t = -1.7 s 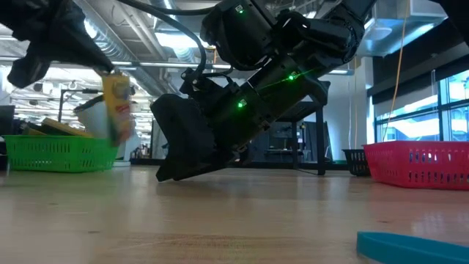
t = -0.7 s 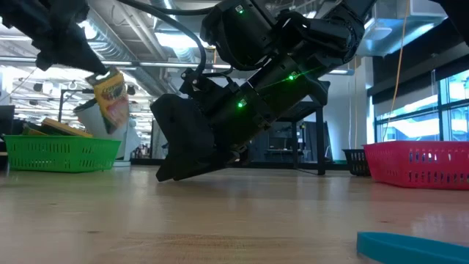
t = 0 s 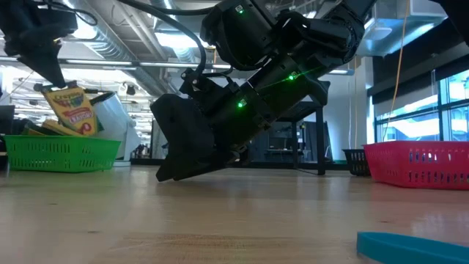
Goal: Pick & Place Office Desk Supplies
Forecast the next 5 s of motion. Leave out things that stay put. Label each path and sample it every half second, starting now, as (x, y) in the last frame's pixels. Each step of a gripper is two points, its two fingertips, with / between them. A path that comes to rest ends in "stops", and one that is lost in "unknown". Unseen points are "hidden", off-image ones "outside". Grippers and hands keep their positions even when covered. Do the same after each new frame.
yellow crayon box: (73, 111) (68, 113) (68, 115) (69, 116) (71, 116) (74, 116) (57, 121) (48, 125) stops
robot's left gripper: (63, 87)/(63, 87) (54, 93)/(54, 93) (43, 101)/(43, 101) (51, 100)/(51, 100) (45, 101)/(51, 100) (47, 98)/(59, 98) (42, 95)/(54, 95) (66, 89)/(77, 85) (120, 60)/(125, 50) (136, 60)/(136, 49) (131, 61)/(129, 49)
robot's right gripper: (160, 180)/(174, 181) (160, 180)/(174, 181) (160, 180)/(174, 180) (160, 180)/(174, 180) (160, 180)/(174, 180) (160, 180)/(174, 180) (160, 180)/(174, 180) (163, 174)/(176, 175) (218, 139)/(224, 159) outside/(380, 174) outside/(468, 220)

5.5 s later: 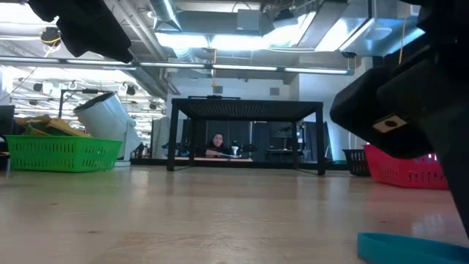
teal rubber band: (416, 250) (415, 244) (404, 241) (356, 183) (288, 87) (271, 65) (254, 43) (251, 40) (249, 40) (242, 38) (232, 34)
robot's left gripper: (131, 59)/(129, 47) (131, 59)/(129, 47) (131, 60)/(129, 48) (131, 60)/(129, 49) (132, 59)/(131, 48) (141, 62)/(139, 50) (177, 93)/(171, 81) (208, 72)/(201, 50) (231, 25)/outside (231, 27)/outside (230, 25)/outside
robot's right gripper: outside outside/(439, 263) (397, 246)/(394, 245) (334, 194)/(333, 194) (279, 64)/(279, 64) (265, 12)/(265, 12) (264, 13)/(264, 13) (264, 12)/(264, 12) (262, 14)/(262, 14) (253, 15)/(253, 15) (242, 14)/(242, 14)

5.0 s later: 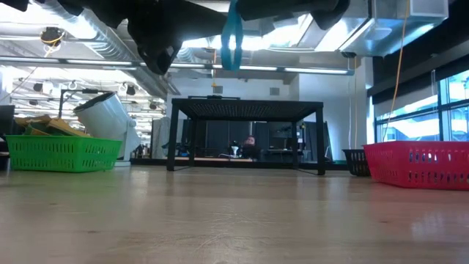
teal rubber band: (232, 34) (215, 22) (212, 31) (209, 34) (207, 37) (205, 37) (205, 28) (205, 18) (210, 16) (252, 36) (335, 69)
robot's left gripper: (230, 25)/outside (231, 25)/outside (229, 12)/(229, 12) (231, 24)/(231, 23) (231, 26)/(231, 26) (209, 23)/(208, 23) outside outside outside (201, 23)/outside (178, 4)/outside
robot's right gripper: (242, 14)/(242, 14) outside outside outside/(214, 15) outside/(214, 20) outside outside/(221, 10) outside/(210, 9) outside (225, 27)/(225, 27) (323, 57)/(324, 57)

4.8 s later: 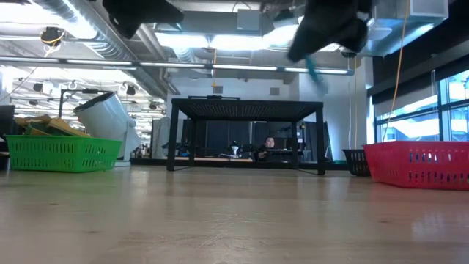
teal rubber band: (314, 73) (367, 62) (384, 117) (377, 145) hidden hidden hidden hidden hidden hidden hidden
robot's left gripper: (181, 18)/outside (174, 4)/outside (174, 2)/outside (175, 3)/outside (175, 3)/outside (175, 3)/outside (175, 3)/outside outside outside outside outside
robot's right gripper: (287, 60)/(287, 61) (352, 57)/(352, 57) (372, 106)/(373, 106) (365, 137)/(366, 137) (363, 138)/(367, 137) (357, 141)/(374, 140) (357, 145)/(378, 143) (365, 153)/(385, 154) (348, 126)/(366, 132) (314, 84)/(331, 96) (300, 71)/(316, 87)

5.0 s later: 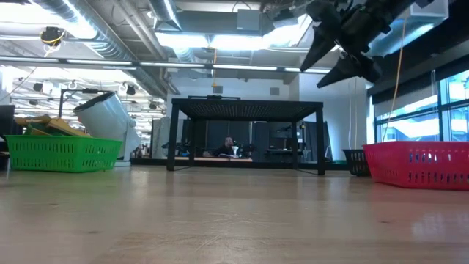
black plastic basket: (372, 162) (372, 162) (372, 162) (372, 162) (372, 162) (377, 162) (387, 139) (360, 86) (308, 63) (288, 74) (289, 81)
robot's right gripper: (300, 71)/(316, 87) (357, 114)/(374, 117) (363, 144)/(379, 140) (368, 156)/(380, 150) (367, 162)/(373, 159) (373, 162)/(374, 161) (385, 141)/(386, 140) (365, 76)/(365, 76) (300, 47)/(300, 47) (293, 69)/(293, 69) (292, 76)/(292, 76)

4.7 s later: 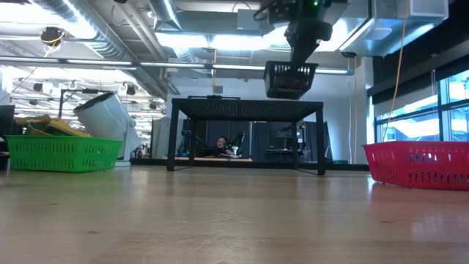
black plastic basket: (289, 79) (289, 83) (289, 86) (289, 88) stops
red plastic basket: (422, 165) (422, 165) (422, 165) (422, 165) (422, 165) (422, 165) (422, 165) (422, 165) (422, 165) (418, 165) (410, 162)
robot's right gripper: (291, 74)/(291, 74) (291, 78)/(291, 78) (289, 84)/(289, 84) (289, 84)/(289, 84) (289, 84)/(290, 83) (300, 44)/(308, 48) (344, 51)/(352, 55) (367, 114)/(384, 114) (350, 129)/(366, 130) (372, 154)/(390, 152) (383, 154)/(384, 154)

